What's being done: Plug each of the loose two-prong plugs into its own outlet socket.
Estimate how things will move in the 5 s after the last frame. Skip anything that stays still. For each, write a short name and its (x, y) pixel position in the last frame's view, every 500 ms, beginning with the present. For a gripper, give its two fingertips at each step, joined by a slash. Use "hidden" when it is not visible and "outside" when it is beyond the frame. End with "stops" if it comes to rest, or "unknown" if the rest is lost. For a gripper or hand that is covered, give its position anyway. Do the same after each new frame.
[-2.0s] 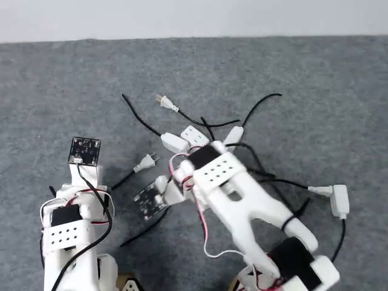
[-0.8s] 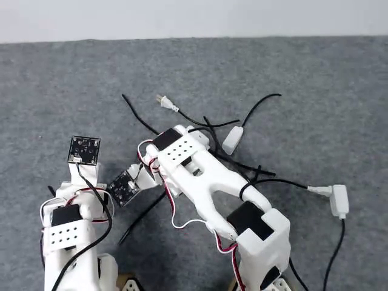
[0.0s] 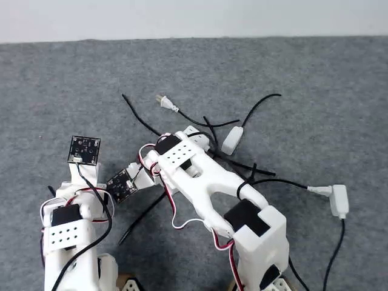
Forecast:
white two-prong plug with black cord: (165, 194) (169, 196) (168, 197) (171, 197) (184, 180) (230, 183) (256, 193) stops
white outlet socket with black cord: (88, 195) (88, 195) (88, 195) (88, 195) (87, 194) (90, 194) hidden (155, 191) (157, 194) stops
left gripper: (92, 190)/(105, 190) (92, 190)/(105, 190) (93, 190)/(106, 190) (93, 190)/(106, 190) (91, 188)/(105, 188) (96, 188)/(109, 188) (132, 190)/(147, 192) (141, 188)/(157, 191) (130, 183)/(145, 184) (137, 183)/(151, 186) (147, 186)/(161, 188)
right gripper: (179, 191)/(173, 182) (183, 193)/(178, 184) (183, 194)/(178, 185) (189, 194)/(184, 186) (191, 189)/(196, 182) (230, 192)/(240, 188) (253, 204)/(264, 202) (255, 207)/(266, 205) stops

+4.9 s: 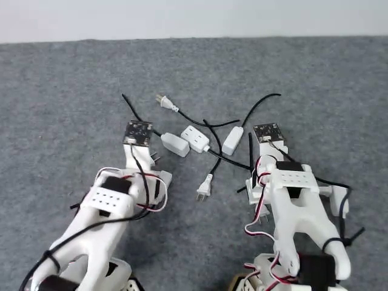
white outlet socket with black cord: (157, 194) (162, 197) (166, 199) (170, 201) (170, 201) (170, 201) (172, 204) (167, 187) (161, 165) (158, 142) (176, 152)
left gripper: (147, 185)/(160, 187) (150, 189)/(162, 195) (154, 194)/(165, 203) (156, 198)/(172, 212) (161, 196)/(180, 212) (166, 193)/(180, 208) (168, 194)/(183, 205) (162, 178)/(179, 184) (155, 154)/(173, 156) (152, 127)/(170, 125) (169, 138)/(186, 137)

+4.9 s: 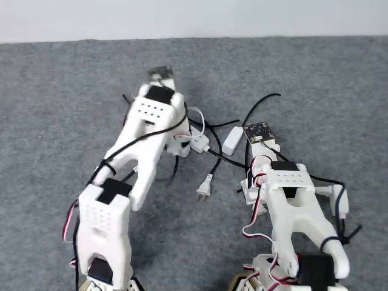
white outlet socket with black cord: (176, 150) (175, 161) (173, 191) (173, 191) (173, 185) (172, 185) (168, 189) (166, 205) (168, 215) stops
white outlet socket with black cord: (166, 138) (158, 137) (162, 147) stops
left gripper: (169, 136)/(186, 135) (167, 145)/(185, 144) (167, 178)/(184, 179) (166, 183)/(191, 187) (161, 191)/(193, 199) (155, 186)/(185, 193) (157, 182)/(179, 184) (159, 193)/(177, 193) (161, 202)/(179, 203) (159, 195)/(197, 198) (126, 182)/(164, 176)

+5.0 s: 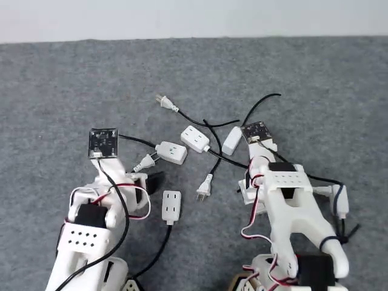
white two-prong plug with black cord: (253, 194) (249, 196) (248, 196) (248, 195) (255, 192) (228, 157) hidden hidden hidden hidden hidden
left gripper: (126, 182)/(164, 176) (118, 172)/(153, 165) (118, 172)/(154, 166) (118, 172)/(154, 166) (119, 172)/(137, 169) (127, 174)/(137, 175) (137, 182)/(146, 185) (148, 191)/(156, 197) (125, 178)/(133, 180) (94, 160)/(102, 157) (75, 149)/(83, 142)
right gripper: (251, 206)/(262, 203) (247, 208)/(258, 204) (247, 208)/(258, 204) (247, 208)/(258, 204) (253, 204)/(264, 201) (229, 176)/(240, 172) (209, 177)/(219, 172) (191, 186)/(201, 180) (183, 190)/(193, 185) (176, 193)/(187, 190) (171, 196)/(182, 193)

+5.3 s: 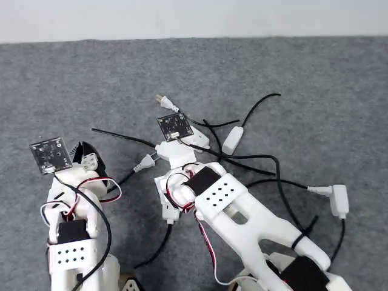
white two-prong plug with black cord: hidden hidden hidden hidden hidden (173, 179) (176, 184) (173, 183) (187, 167) hidden hidden
white outlet socket with black cord: (170, 214) (170, 214) (170, 214) (171, 215) (174, 217) (173, 213) (175, 217) (174, 218) (190, 207) (269, 202) (364, 199)
left gripper: (75, 149)/(83, 142) (75, 149)/(83, 142) (75, 149)/(83, 142) (75, 149)/(83, 142) (76, 149)/(84, 142) (76, 149)/(84, 142) (76, 149)/(84, 142) (76, 149)/(84, 142) (76, 149)/(84, 142) (88, 150)/(96, 146) (104, 152)/(111, 150)
right gripper: (169, 196)/(179, 194) (176, 190)/(186, 189) (174, 191)/(185, 189) (172, 196)/(183, 192) (174, 200)/(184, 196) (169, 198)/(179, 193) (168, 206)/(179, 199) (167, 208)/(179, 201) (181, 193)/(194, 187) (264, 190)/(276, 187) (363, 189)/(376, 192)

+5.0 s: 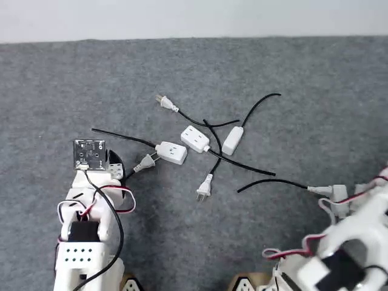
white outlet socket with black cord: (364, 199) (369, 211) (373, 222) (377, 232) stops
white outlet socket with black cord: (238, 132) (238, 132) (238, 132) (238, 132) (237, 132) (238, 133) (248, 141) (212, 164) (190, 181) (175, 193) (173, 195)
left gripper: (104, 152)/(111, 150) (103, 152)/(111, 150) (102, 152)/(111, 150) (100, 152)/(109, 150) (95, 151)/(104, 148) (95, 151)/(104, 148) (95, 156)/(104, 153) (93, 178)/(103, 175) stops
right gripper: (363, 189)/(376, 192) (328, 165)/(343, 168) (293, 141)/(309, 144) (258, 123)/(275, 128) (226, 131)/(242, 138) (230, 131)/(243, 137) (240, 139)/(254, 142) (206, 166)/(219, 162) (187, 190)/(200, 183) (174, 209)/(187, 201) (171, 215)/(184, 207)

